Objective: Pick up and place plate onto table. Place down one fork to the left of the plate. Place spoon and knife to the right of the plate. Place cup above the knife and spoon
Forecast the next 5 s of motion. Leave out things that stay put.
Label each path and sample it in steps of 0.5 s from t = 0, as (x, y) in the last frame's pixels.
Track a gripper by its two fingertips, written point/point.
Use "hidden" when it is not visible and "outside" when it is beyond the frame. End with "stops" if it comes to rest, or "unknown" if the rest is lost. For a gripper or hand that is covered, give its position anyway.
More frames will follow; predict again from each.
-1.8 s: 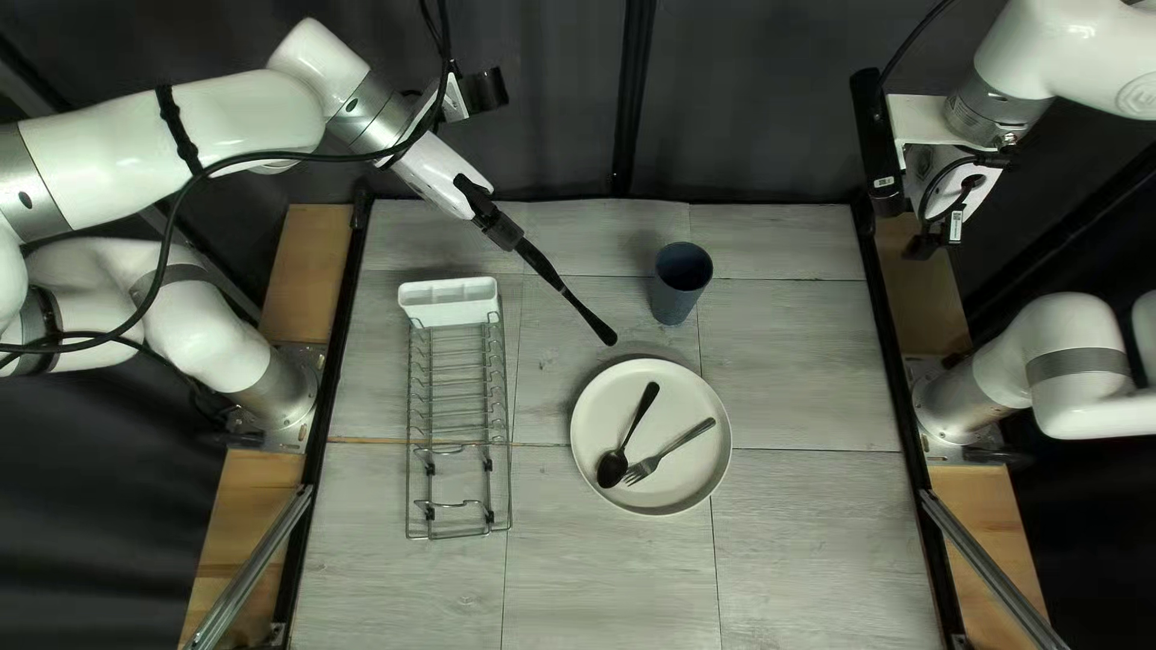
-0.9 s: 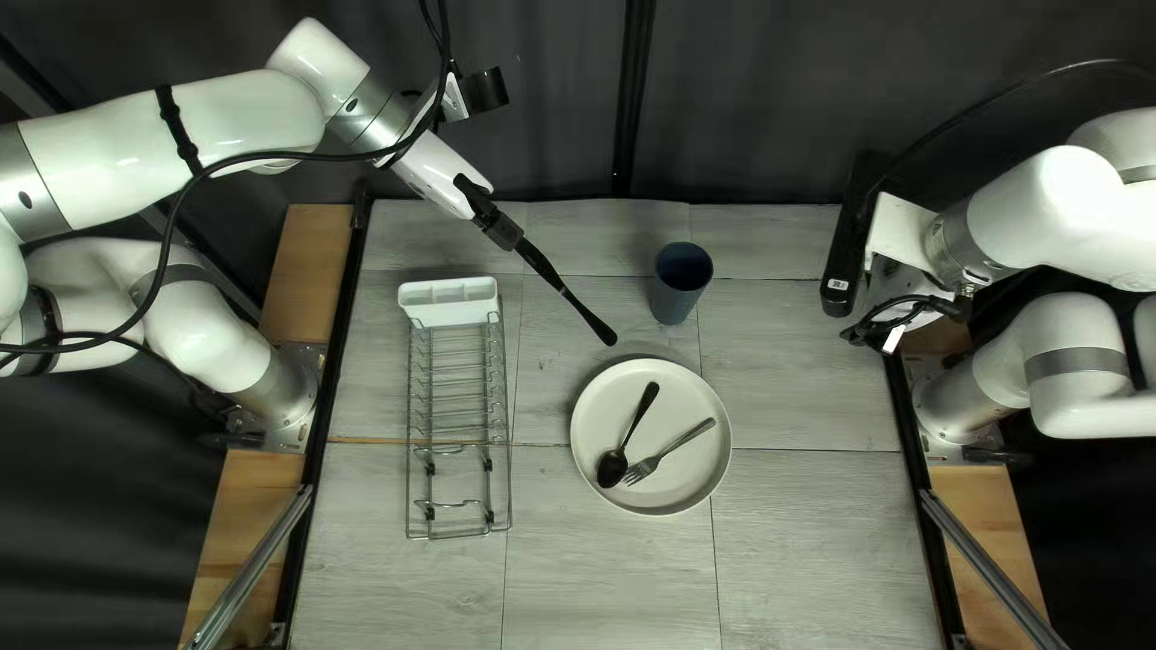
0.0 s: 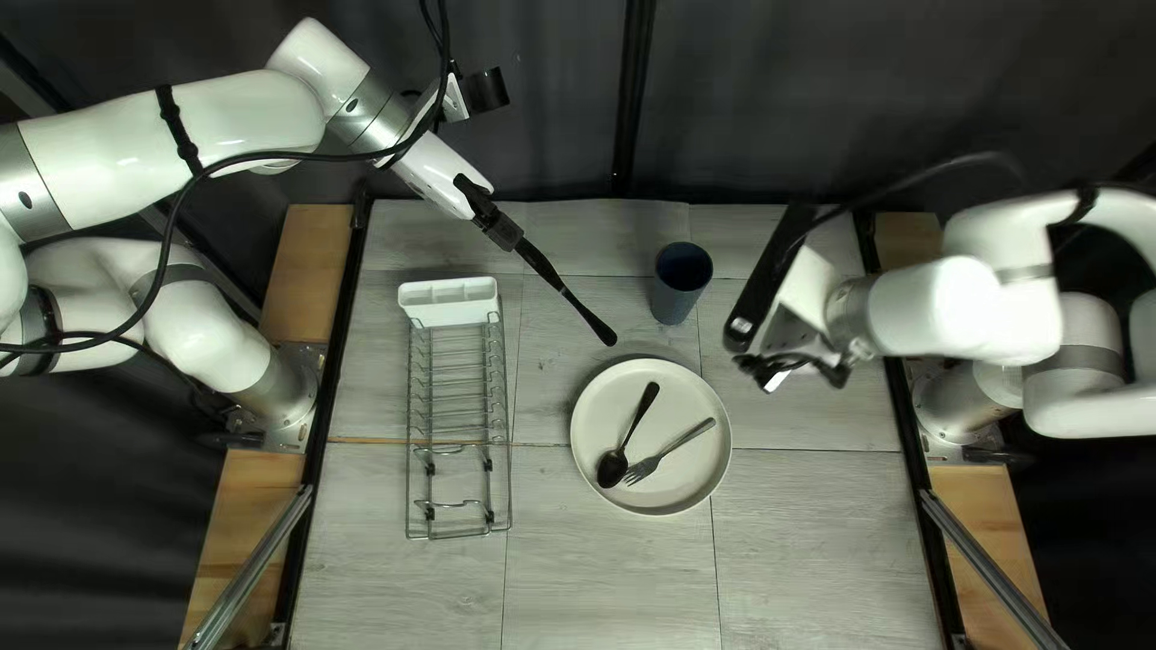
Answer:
black knife: (558, 283) (558, 283) (558, 283) (558, 283) (557, 285) (567, 292) (646, 314) (687, 321) (725, 346) (763, 371) (794, 395)
robot's right gripper: (747, 357)/(777, 298) (671, 367)/(708, 312) (603, 369)/(642, 315) (579, 362)/(618, 310) (591, 333)/(591, 333) (601, 333)/(601, 333) (691, 349)/(691, 349) (753, 356)/(753, 356) (780, 364)/(780, 364) (797, 383)/(797, 383) (816, 454)/(816, 454)

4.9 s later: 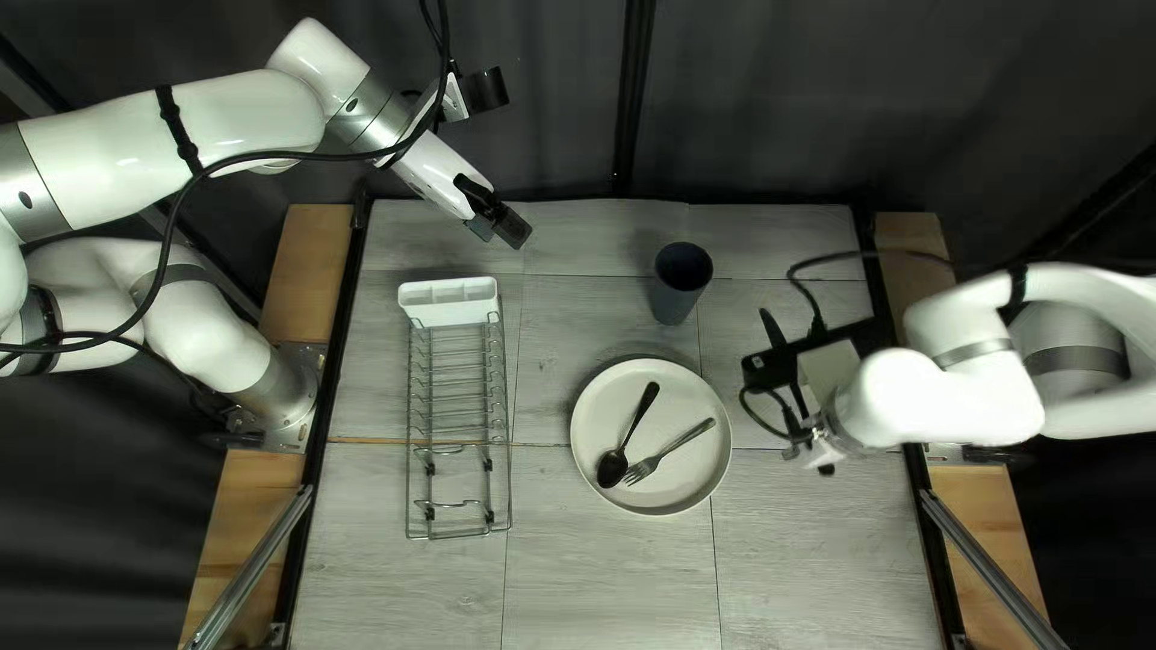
black knife: (795, 392) (788, 424) (775, 437) (769, 440) stops
robot's right gripper: (818, 446)/(818, 446) (805, 481)/(805, 481) (783, 491)/(783, 491) (768, 492)/(768, 492) (739, 491)/(797, 492) (742, 490)/(805, 487) (734, 486)/(795, 472) (716, 494)/(751, 443) (710, 498)/(726, 438) (703, 495)/(692, 433) (684, 466)/(652, 412)

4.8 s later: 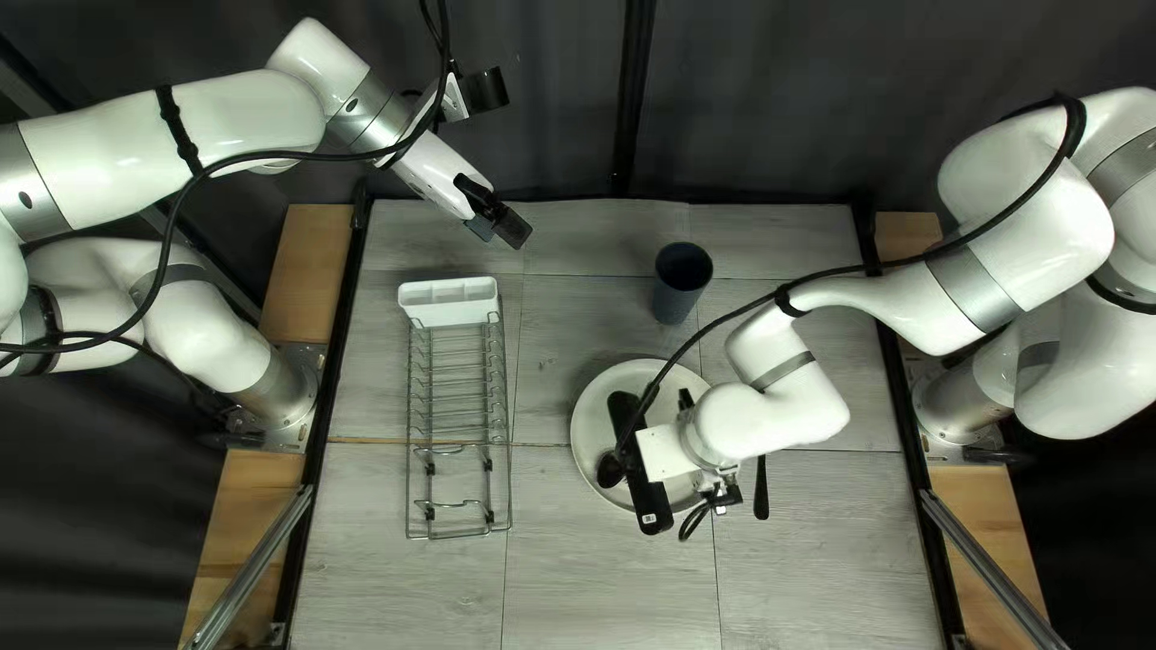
black spoon: (627, 435) (627, 435) (627, 435) hidden hidden hidden hidden (794, 465) (807, 464) (802, 454) (799, 457)
robot's right gripper: (701, 488)/(683, 428) (663, 452)/(623, 407) (635, 441)/(628, 436) (630, 439)/(630, 439) (654, 442)/(654, 442) (723, 441)/(723, 441) (760, 462)/(760, 462) (786, 459)/(786, 459) (803, 455)/(803, 455) stops

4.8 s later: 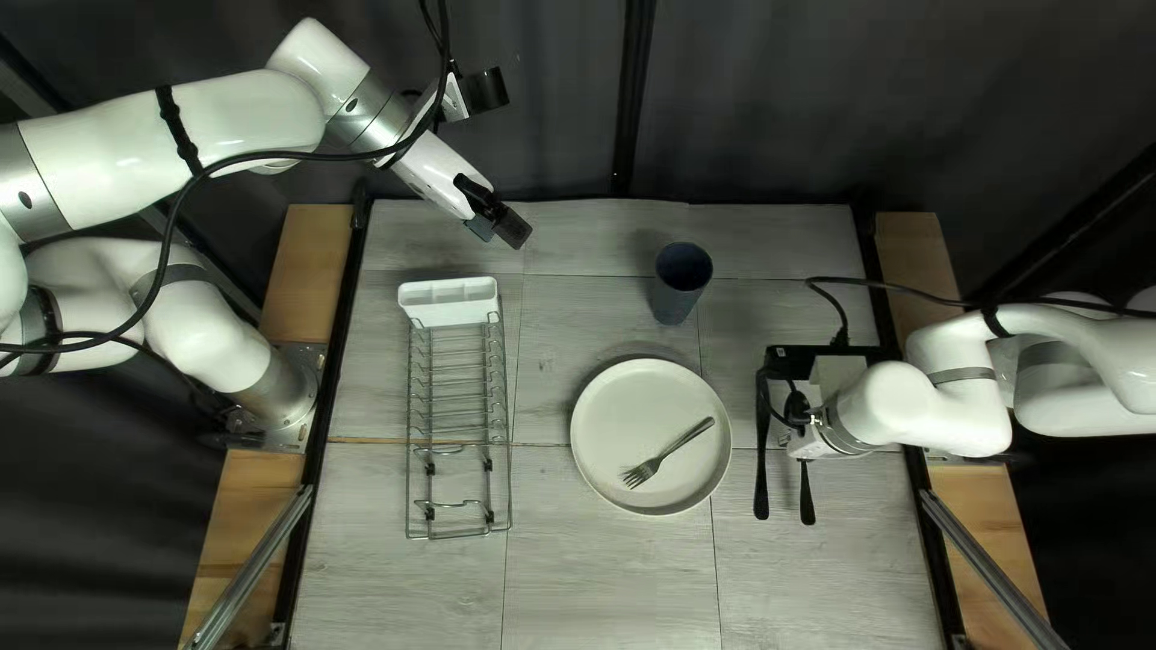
robot's right gripper: (803, 447)/(803, 447) (799, 448)/(799, 448) (774, 442)/(833, 445) (762, 444)/(822, 424) (741, 445)/(791, 408) (740, 458)/(757, 399) (741, 464)/(739, 401) (732, 467)/(718, 406) (699, 471)/(671, 418) (674, 450)/(674, 450) (680, 453)/(680, 453)

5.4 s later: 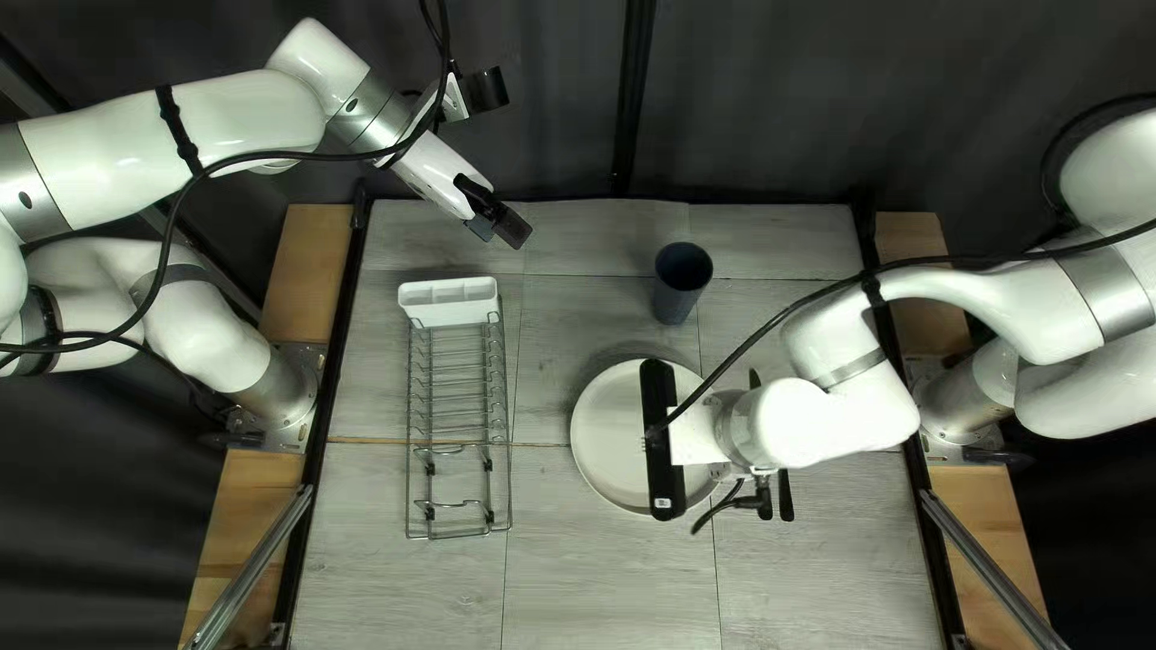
robot's left gripper: (491, 227)/(519, 232) (491, 227)/(519, 232) (491, 227)/(519, 232) (491, 227)/(519, 232) (491, 227)/(519, 232) (491, 227)/(519, 232) (496, 224)/(523, 230) (562, 256)/(585, 298) (563, 256)/(586, 299) (563, 256)/(586, 299) (600, 249)/(608, 307)
robot's right gripper: (707, 441)/(707, 441) (708, 441)/(708, 441) (685, 434)/(685, 434) (655, 432)/(655, 432) (641, 453)/(676, 407) (769, 407)/(799, 345) (856, 355)/(866, 287) (856, 355)/(866, 287) (856, 355)/(866, 287) (912, 291)/(913, 227) (914, 291)/(915, 226)

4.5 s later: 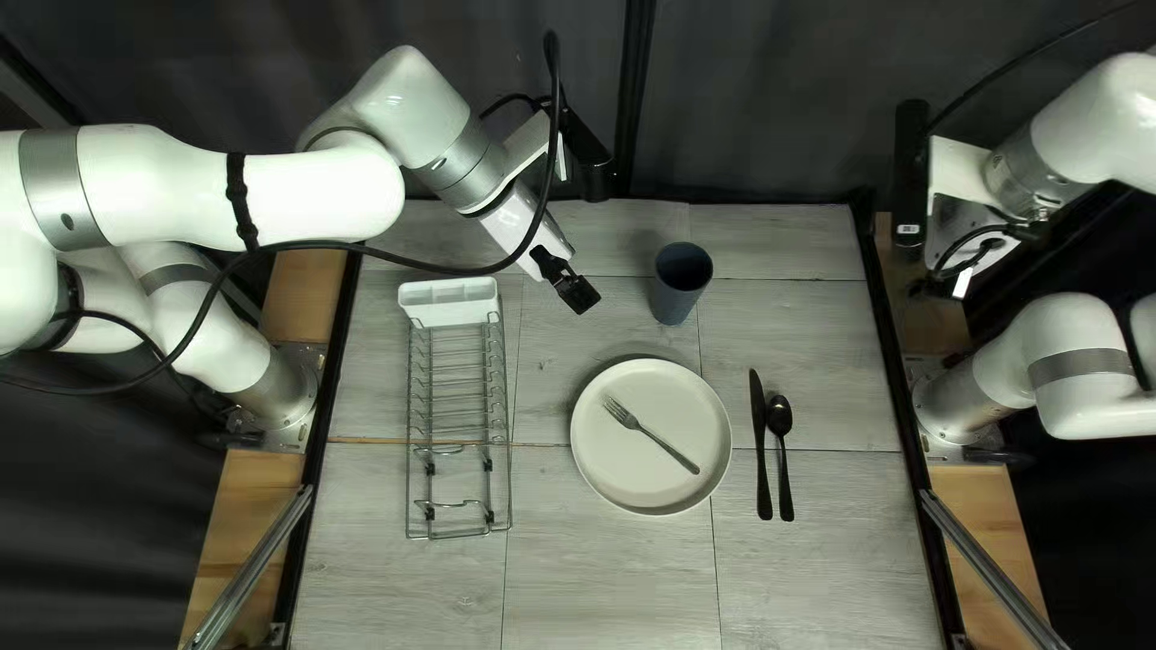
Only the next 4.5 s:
silver fork: (652, 437) (652, 437) (652, 437) (652, 437) (652, 437) (652, 437) (652, 437) (652, 437) (652, 437) (630, 424)
robot's left gripper: (563, 256)/(586, 299) (598, 248)/(607, 305) (604, 250)/(610, 309) (625, 282)/(612, 344) (659, 352)/(638, 412) (668, 377)/(642, 432) (672, 407)/(644, 456) (669, 417)/(643, 459) (650, 442)/(650, 442) (633, 441)/(633, 441)

